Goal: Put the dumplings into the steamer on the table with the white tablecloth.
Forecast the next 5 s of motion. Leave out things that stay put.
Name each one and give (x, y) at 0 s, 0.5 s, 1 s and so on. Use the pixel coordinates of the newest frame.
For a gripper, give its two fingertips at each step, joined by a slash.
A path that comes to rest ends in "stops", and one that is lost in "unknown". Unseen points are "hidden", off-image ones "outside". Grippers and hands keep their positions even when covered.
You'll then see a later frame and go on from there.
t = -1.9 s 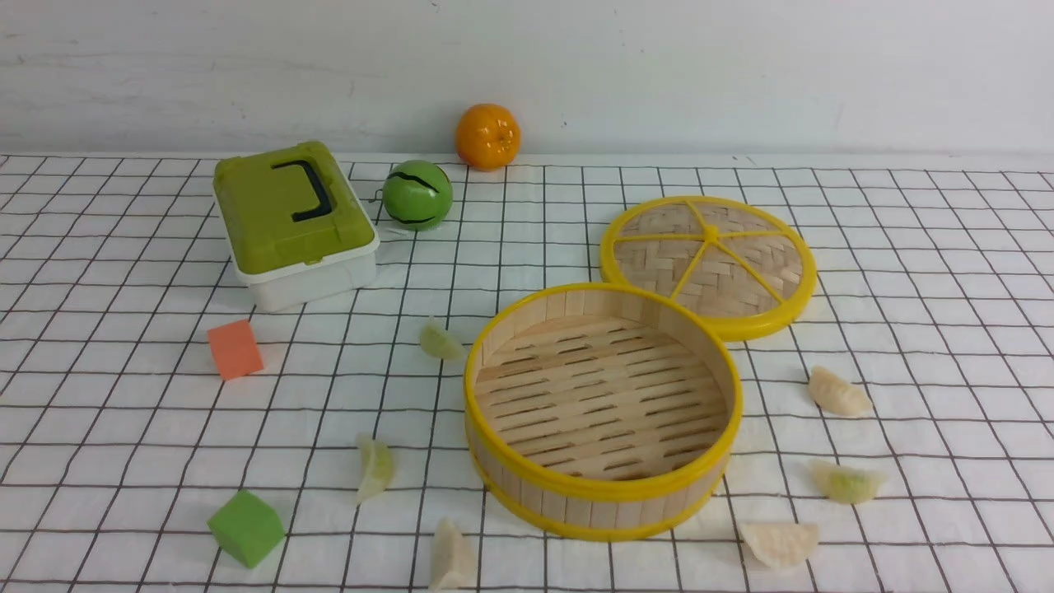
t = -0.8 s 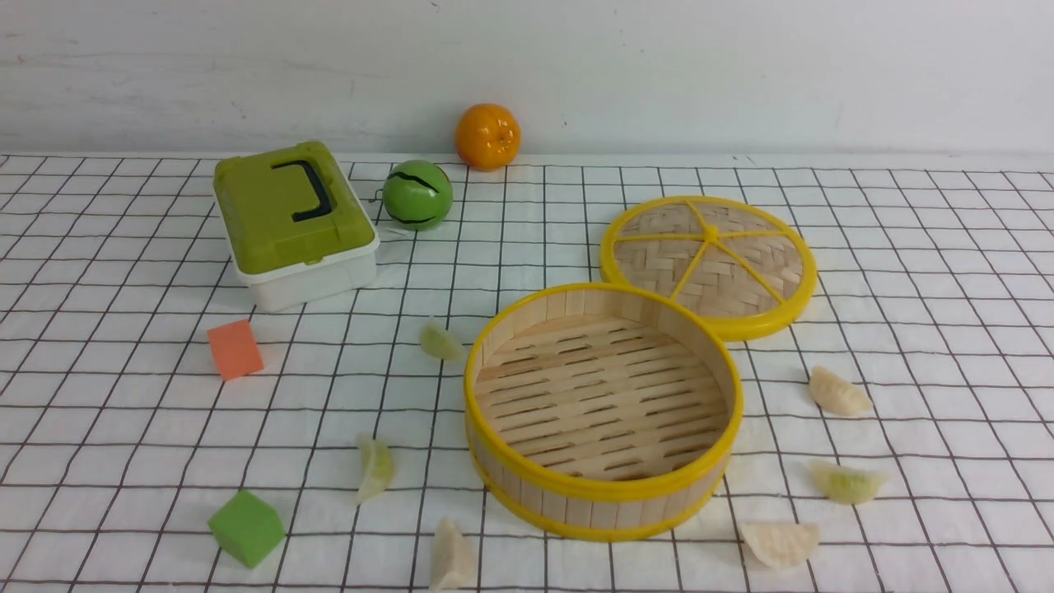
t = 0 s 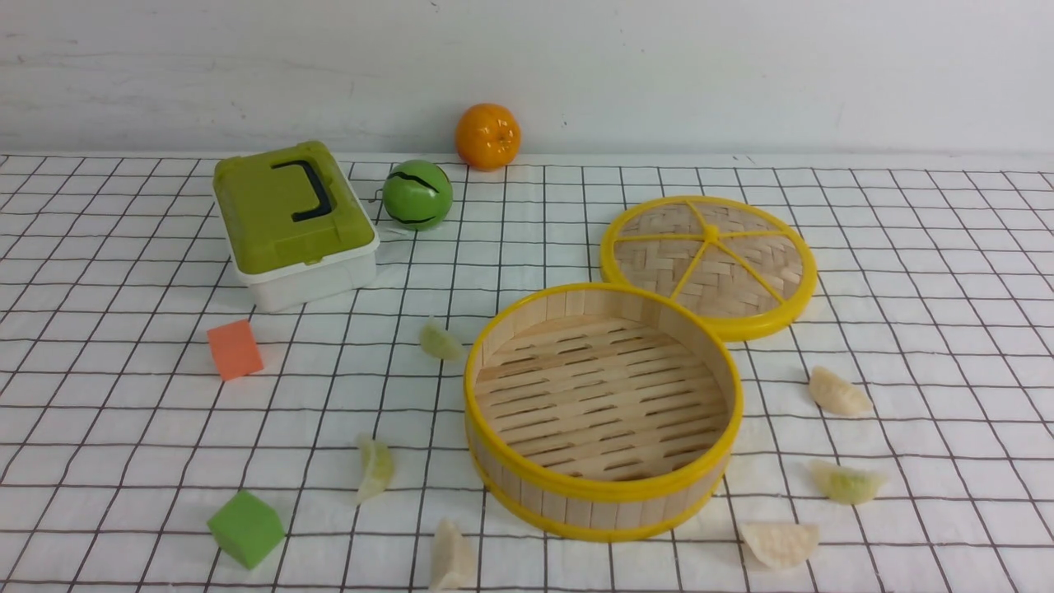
pale green dumpling: (440, 341) (440, 341) (440, 341) (440, 341) (440, 341) (440, 341) (440, 341) (461, 340) (515, 339) (568, 338) (573, 389)
robot's left gripper: outside outside/(32, 579) (32, 574)/(10, 543) outside (2, 487)/(2, 487) (290, 311)/(351, 309) (399, 308)/(458, 302) (424, 346)/(471, 334) (430, 319)/(452, 317) (556, 326)/(583, 328) (563, 384)/(587, 385)
robot's right gripper: outside outside outside outside outside (1007, 475)/(1008, 474) stops

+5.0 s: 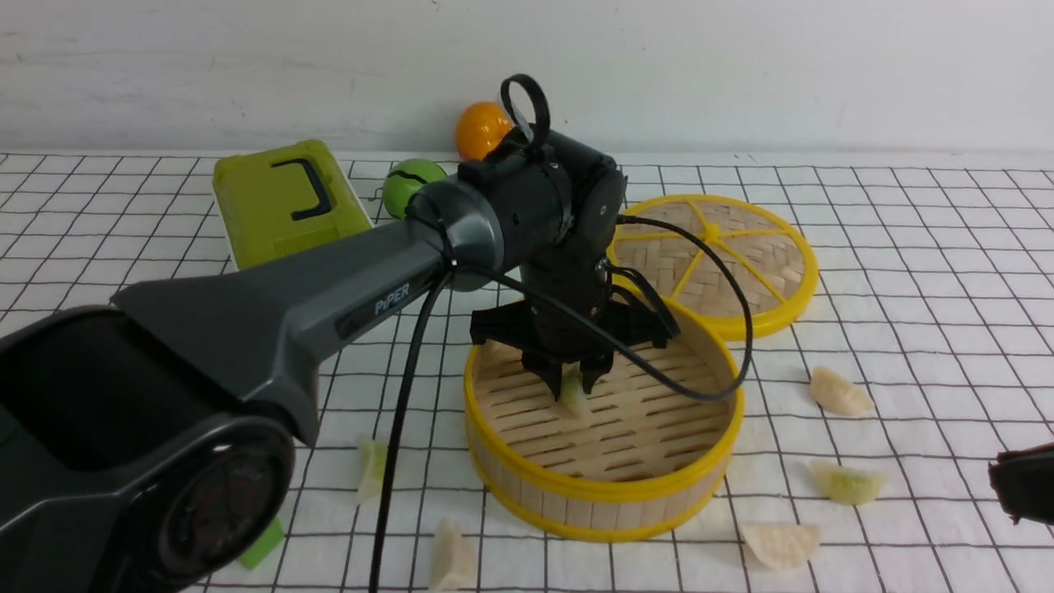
pale green dumpling: (374, 468) (374, 468) (374, 468) (426, 421) (479, 374) (521, 342) (524, 373) (527, 397) stops
white dumpling: (450, 557) (450, 557) (450, 557) (450, 557) (450, 557) (450, 557) (450, 557) (450, 557) (450, 557) (491, 518) (560, 454)
robot's left gripper: (563, 384)/(587, 385) (486, 271)/(557, 281) (278, 418)/(362, 424) (334, 438)/(404, 436) (357, 453)/(383, 453) (519, 352)/(545, 350) (513, 395)/(556, 395) (406, 306)/(484, 317) (341, 544)/(423, 545) (429, 568)/(501, 572) (422, 561)/(459, 564)
robot's right gripper: (1006, 481)/(1012, 477) (1006, 481)/(1012, 477) (999, 480)/(1007, 474) (999, 480)/(1007, 474) (997, 480)/(1008, 473) (997, 478)/(1009, 470) (1003, 478)/(1016, 468) (1003, 481)/(1017, 470) (966, 473)/(979, 463) (972, 485)/(985, 473) (976, 500)/(989, 486)

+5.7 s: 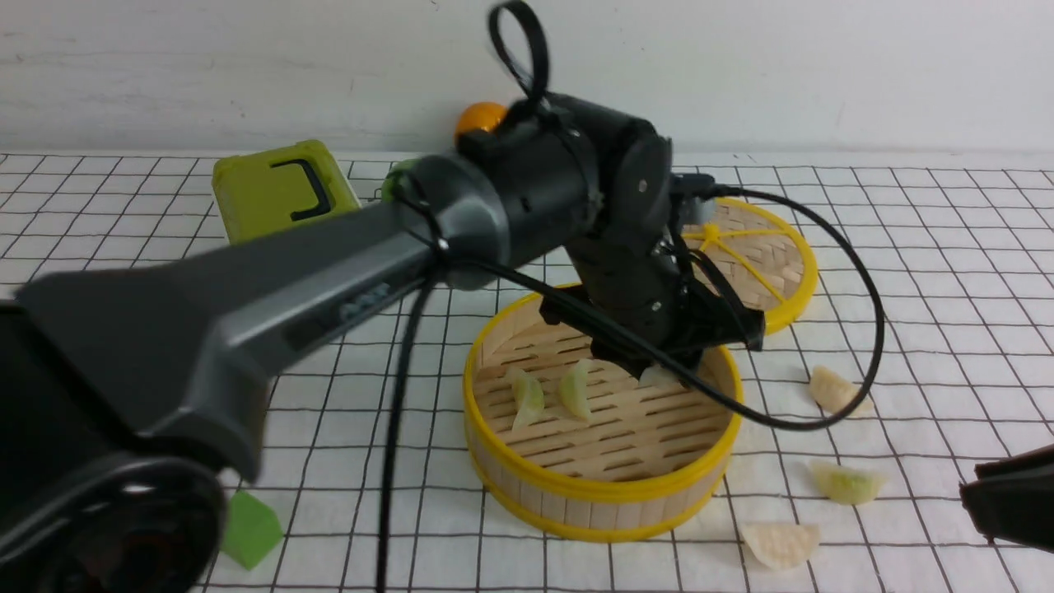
white dumpling: (779, 542) (779, 542) (779, 542) (779, 542) (779, 542) (779, 542) (777, 529) (761, 520) (694, 566) (680, 575) (680, 575)
robot's left gripper: (652, 369)/(687, 374) (634, 385)/(675, 392) (557, 243)/(621, 262) (265, 311)/(328, 327) outside outside outside (138, 587)/(138, 587) (155, 562)/(155, 562) (148, 570)/(148, 570) (143, 565)/(143, 565)
robot's right gripper: (975, 502)/(990, 488) (980, 505)/(996, 489) (1033, 468)/(1050, 448) (1026, 476)/(1026, 476) (865, 465)/(865, 465) (798, 561)/(791, 502) (784, 564)/(777, 533) (781, 418)/(781, 415) (638, 398)/(639, 397) (711, 525)/(713, 523) (646, 576)/(691, 528)

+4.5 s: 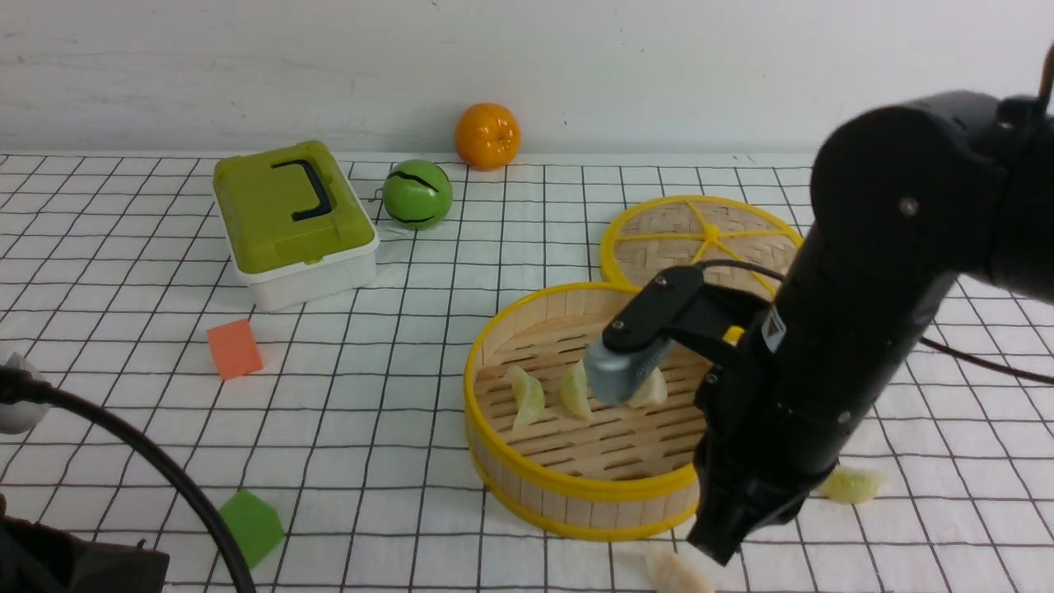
white dumpling: (680, 575) (680, 575) (680, 575) (653, 533) (601, 455) (604, 442) stops
pale green dumpling: (846, 483) (846, 483) (846, 483) (846, 483) (846, 483) (846, 483) (846, 483) (846, 483) (846, 483) hidden (671, 405)
robot's left gripper: (147, 572)/(148, 572) (143, 565)/(143, 565) (140, 565)/(140, 565) (140, 559)/(141, 560) (134, 558)/(137, 559) (128, 566)/(131, 567) (135, 557)/(138, 558) (127, 567)/(130, 568) (114, 553)/(118, 554) (117, 544)/(123, 546) (117, 542)/(123, 544)
robot's right gripper: (712, 522)/(713, 520) (648, 575)/(691, 527) outside/(685, 564) (658, 483)/(683, 460) (570, 449)/(594, 432) (593, 426)/(642, 389) (859, 392)/(886, 346) (839, 484)/(837, 439) (841, 480)/(840, 457) (667, 338)/(683, 318) (652, 417)/(668, 400)

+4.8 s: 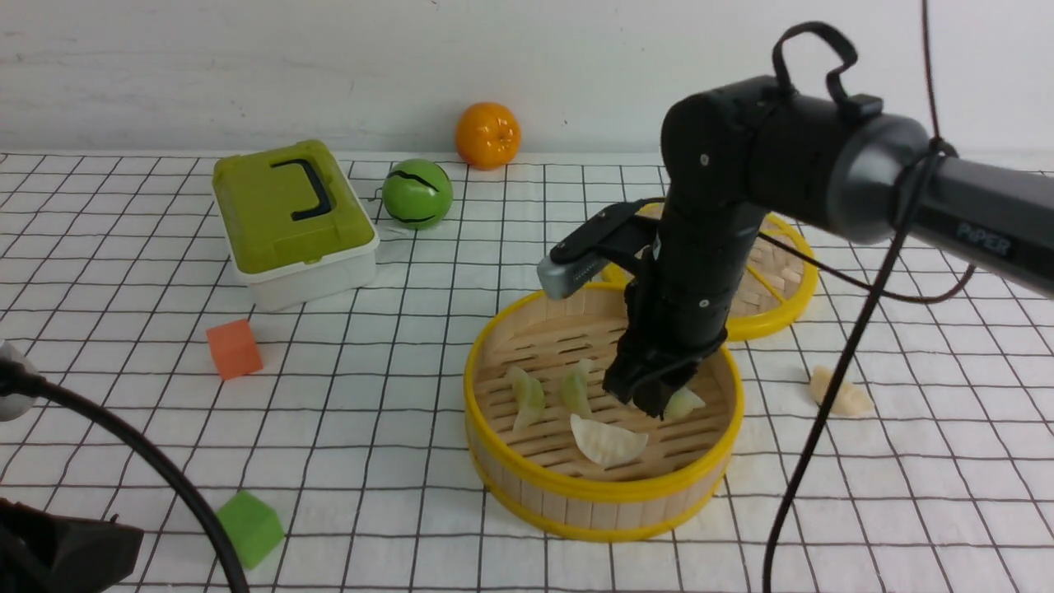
pale green dumpling: (675, 400) (662, 415) (655, 423) (649, 432) stops
white dumpling: (838, 392) (838, 392) (838, 392) (838, 392) (838, 392) (870, 361) (660, 326) (649, 332) (637, 337) stops
robot's left gripper: (118, 543)/(124, 545) (115, 540)/(121, 542) (113, 540)/(119, 542) (116, 534)/(124, 536) (133, 532)/(142, 535) (152, 534)/(162, 537) (164, 540)/(175, 544) outside outside outside outside
robot's right gripper: (648, 403)/(664, 386) (624, 417)/(660, 385) (746, 250)/(801, 223) (814, 331)/(852, 309) (810, 423)/(839, 395) (845, 373)/(861, 360) (633, 333)/(650, 319) (612, 339)/(637, 323) (619, 341)/(665, 318) (730, 324)/(730, 324) (861, 310)/(862, 309)

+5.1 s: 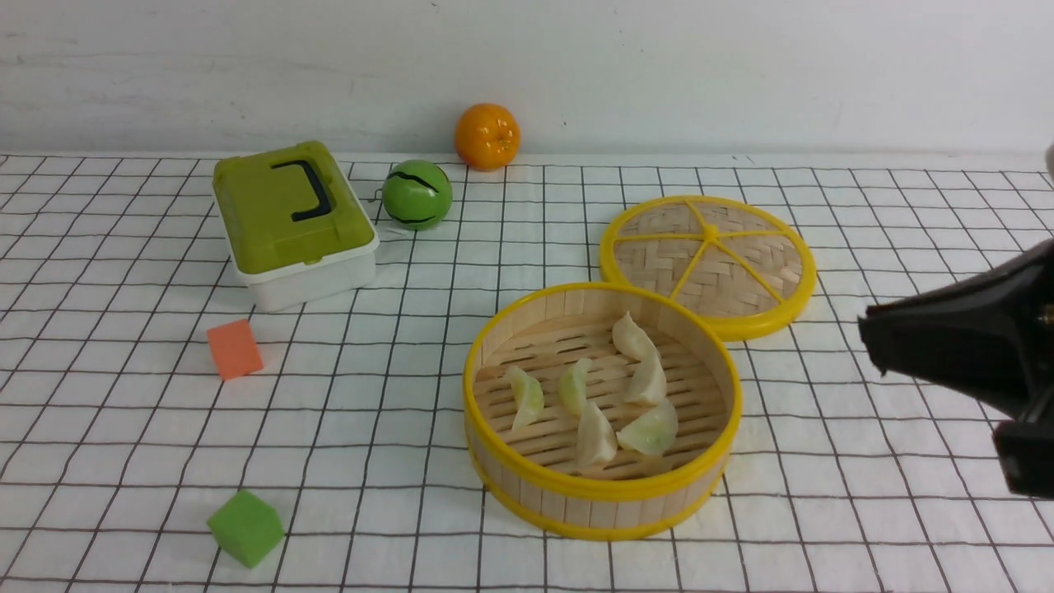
robot's right gripper: (872, 328)/(873, 327) (899, 370)/(900, 368) outside outside outside outside stops

